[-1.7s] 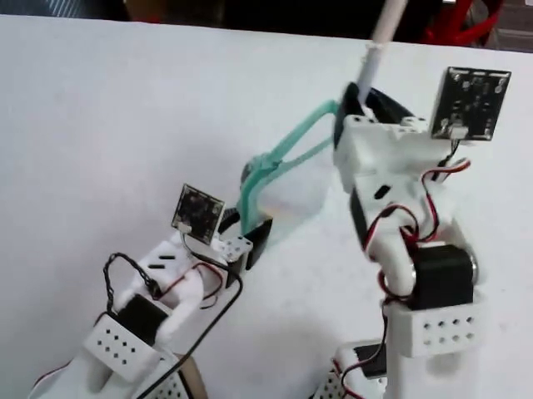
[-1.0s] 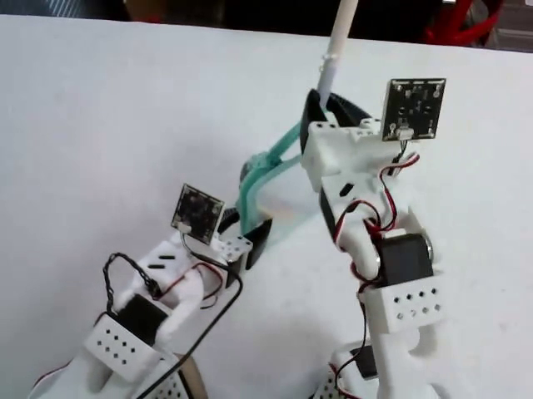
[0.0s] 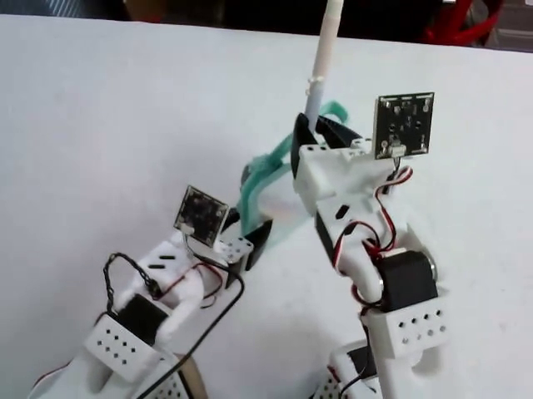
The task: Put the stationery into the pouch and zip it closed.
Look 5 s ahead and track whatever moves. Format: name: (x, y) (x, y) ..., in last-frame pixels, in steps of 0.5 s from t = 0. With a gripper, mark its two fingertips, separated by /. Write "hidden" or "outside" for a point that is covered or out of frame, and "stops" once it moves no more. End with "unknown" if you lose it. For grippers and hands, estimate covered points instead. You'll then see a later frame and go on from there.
white and lavender pen: (321, 68) (301, 153) (290, 204) stops
right gripper: (301, 113)/(318, 116) (293, 118)/(324, 115) (311, 121)/(352, 115) (362, 134)/(402, 131) (404, 168)/(437, 171) (402, 188)/(433, 193) (391, 193)/(422, 197) (370, 194)/(402, 195) (364, 195)/(396, 196) (364, 195)/(395, 197) (370, 196)/(396, 199)

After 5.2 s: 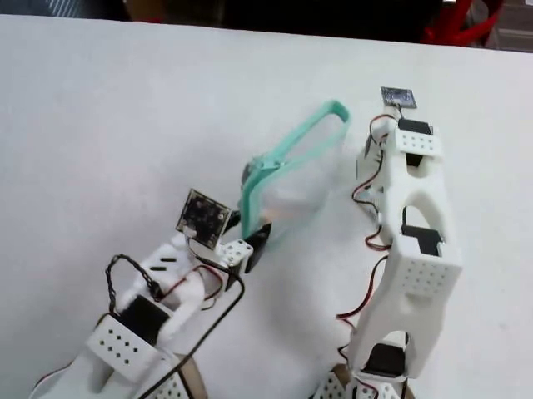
clear pouch with teal zipper: (290, 175) (289, 174) (289, 173) (285, 172) (279, 171) (279, 171) (280, 170) (280, 170) (280, 170) (286, 173) (281, 172)
white and lavender pen: (290, 204) (289, 203) (288, 202) (285, 199) (281, 196) (281, 195) (281, 195) (281, 195) (281, 195) (287, 202) (283, 194)
small white eraser: (375, 208) (375, 210) (375, 210) (375, 210) (375, 210) hidden hidden hidden (382, 220) stops
left gripper: (242, 210)/(272, 222) (241, 209)/(270, 221) (241, 209)/(271, 221) (237, 208)/(269, 219) (233, 206)/(266, 217) (234, 206)/(266, 217) (234, 206)/(266, 217) (234, 206)/(266, 217) (234, 206)/(266, 217) (243, 218)/(271, 230) (242, 223)/(257, 230)
right gripper: (373, 196)/(396, 199) (381, 173)/(408, 177) (384, 179)/(412, 170) (378, 203)/(404, 185) (369, 220)/(393, 202) (365, 222)/(389, 203) (365, 220)/(388, 203) (368, 217)/(389, 204) (376, 222)/(392, 215) stops

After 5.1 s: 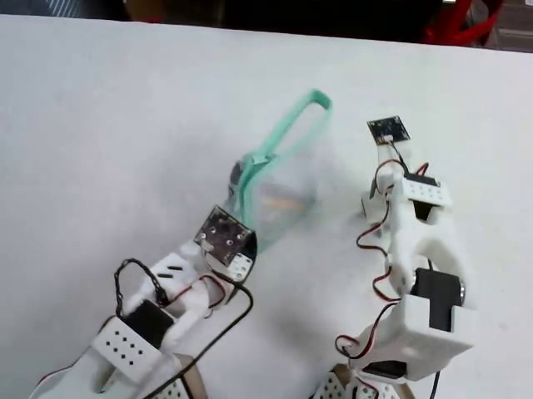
small white eraser: (383, 224) (383, 224) (383, 224) hidden (353, 110) (326, 90) (309, 85) (304, 92) hidden hidden hidden
right gripper: (376, 226)/(393, 219) (376, 226)/(393, 219) (385, 209)/(403, 204) (381, 158)/(402, 154) (339, 104)/(364, 99) (310, 83)/(337, 77) (294, 78)/(318, 72) (289, 87)/(312, 81) (294, 91)/(331, 80) (286, 95)/(323, 81) (265, 117)/(301, 98)

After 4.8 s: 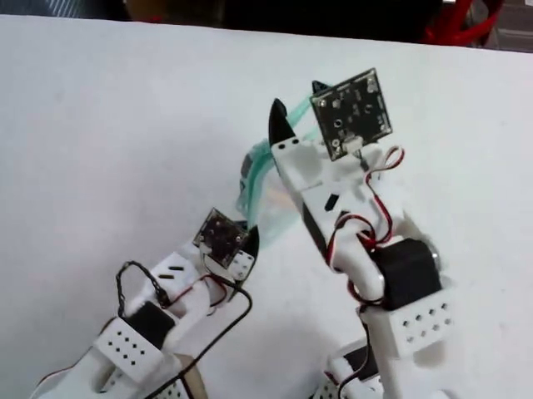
left gripper: (247, 220)/(256, 224) (247, 220)/(256, 224) (247, 221)/(256, 225) (247, 222)/(256, 226) (249, 222)/(259, 227) (247, 221)/(280, 239) (244, 214)/(268, 226) (242, 209)/(263, 214) (240, 206)/(268, 210) (239, 203)/(273, 213) (246, 207)/(273, 219)
right gripper: (277, 98)/(314, 81) (247, 145)/(281, 123) (249, 152)/(276, 132) (251, 151)/(264, 142) (277, 134)/(288, 128) (277, 139)/(289, 133) (255, 150)/(269, 141) (248, 150)/(261, 141) (258, 144)/(269, 137) (259, 151)/(270, 144) (254, 154)/(266, 146)

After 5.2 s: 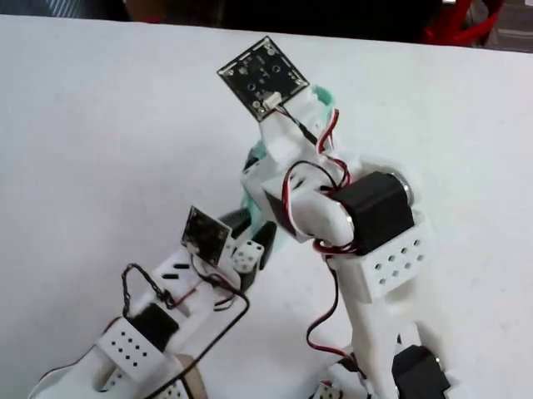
clear pouch with teal zipper: (282, 170) (278, 170) (282, 170) (286, 170) (291, 169) (293, 170) (290, 174) (286, 177) (284, 178) stops
white and lavender pen: hidden hidden hidden hidden (289, 197) (291, 198) (289, 200) (286, 203) (283, 206) (283, 208) (282, 210)
orange pencil: hidden hidden hidden hidden (285, 208) (286, 209) (284, 211) (282, 214) (279, 217) (278, 220) (276, 222)
left gripper: (249, 209)/(273, 221) (247, 210)/(272, 220) (249, 209)/(275, 215) (251, 208)/(277, 211) (252, 207)/(279, 208) (252, 208)/(279, 210) (249, 208)/(277, 212) (244, 201)/(276, 211) (244, 189)/(275, 201) (251, 176)/(274, 183) (249, 177)/(268, 179)
right gripper: (252, 155)/(264, 147) (252, 156)/(262, 149) (263, 146)/(274, 139) (275, 136)/(285, 130) (289, 124)/(300, 118) (298, 120)/(309, 114) (291, 128)/(302, 122) (286, 131)/(296, 125) (282, 133)/(292, 127) stops

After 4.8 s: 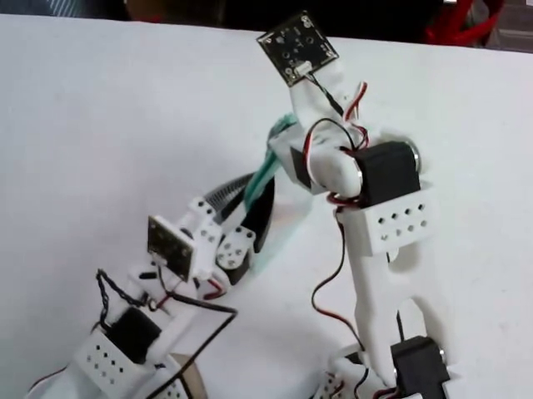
clear pouch with teal zipper: (285, 178) (277, 181) (282, 177) (286, 175) (286, 175) (288, 179) (285, 181) (275, 179) (269, 179) (260, 174) (252, 165)
white and lavender pen: (284, 209) (278, 212) (279, 211) (281, 209) (282, 209) (284, 212) (283, 211) (277, 205) (272, 205) (260, 200) (249, 193)
orange pencil: (279, 221) (272, 224) (275, 223) (277, 220) (278, 221) (279, 223) (278, 223) (273, 217) (268, 216) (257, 211) (245, 204)
left gripper: (256, 173)/(274, 175) (240, 183)/(259, 185) (242, 186)/(262, 188) (246, 186)/(265, 190) (246, 188)/(265, 191) (248, 193)/(267, 197) (244, 190)/(261, 193) (229, 181)/(246, 184) (222, 181)/(240, 184) (220, 167)/(238, 169) (222, 140)/(238, 143)
right gripper: (283, 132)/(294, 126) (272, 134)/(283, 127) (289, 113)/(300, 106) (308, 88)/(319, 82) (315, 84)/(326, 79) (327, 77)/(339, 73) (364, 106)/(392, 102) (371, 149)/(416, 146) (354, 182)/(391, 183) stops

